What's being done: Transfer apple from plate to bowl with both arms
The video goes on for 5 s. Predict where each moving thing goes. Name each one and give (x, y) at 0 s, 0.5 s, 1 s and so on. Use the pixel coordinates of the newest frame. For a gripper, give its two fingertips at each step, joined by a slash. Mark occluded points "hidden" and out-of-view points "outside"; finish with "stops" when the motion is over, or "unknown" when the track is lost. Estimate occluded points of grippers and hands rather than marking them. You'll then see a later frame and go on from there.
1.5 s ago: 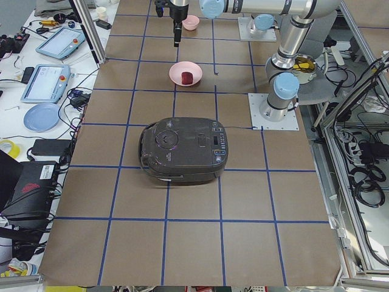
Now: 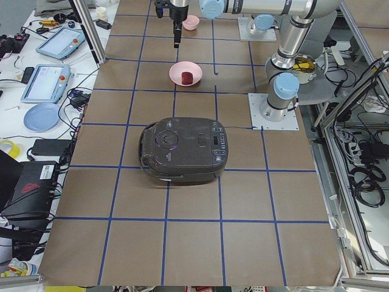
red apple: (187, 78) (187, 78) (187, 78) (187, 78) (187, 78) (187, 78) (185, 75) (180, 68) (175, 53) (175, 44) (175, 43)
left gripper: (176, 48)/(177, 46) (179, 53)/(179, 50) (181, 57)/(181, 53) (184, 62)/(184, 58) (187, 70)/(187, 65) (187, 78)/(187, 72) (185, 79)/(185, 74) (181, 72)/(181, 67) (177, 57)/(177, 52) (177, 47)/(177, 43) (178, 46)/(178, 42)
right gripper: outside outside outside outside outside outside (187, 9)/(186, 6) (189, 17)/(189, 13) (190, 22)/(190, 20) (190, 27)/(190, 25) (190, 35)/(190, 32)

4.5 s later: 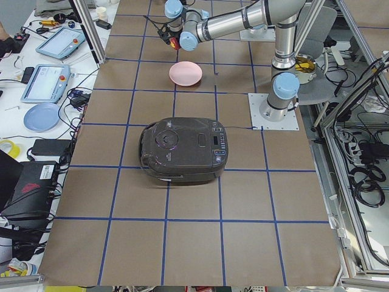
red apple: (175, 43) (175, 43) (176, 44) hidden hidden hidden hidden hidden (192, 49) stops
left gripper: (177, 46)/(177, 42) (178, 46)/(178, 42) (178, 47)/(178, 42) (181, 47)/(181, 43) (185, 47)/(185, 43) (190, 47)/(190, 43) (191, 50)/(191, 45) (190, 45)/(190, 40) (187, 33)/(188, 29) (185, 35)/(186, 31) (183, 41)/(184, 36)
right gripper: (190, 28)/(190, 26) (190, 35)/(190, 33) (191, 41)/(191, 39) (191, 41)/(191, 38) (192, 37)/(192, 34) (192, 33)/(192, 29) (192, 26)/(192, 22) outside outside outside outside

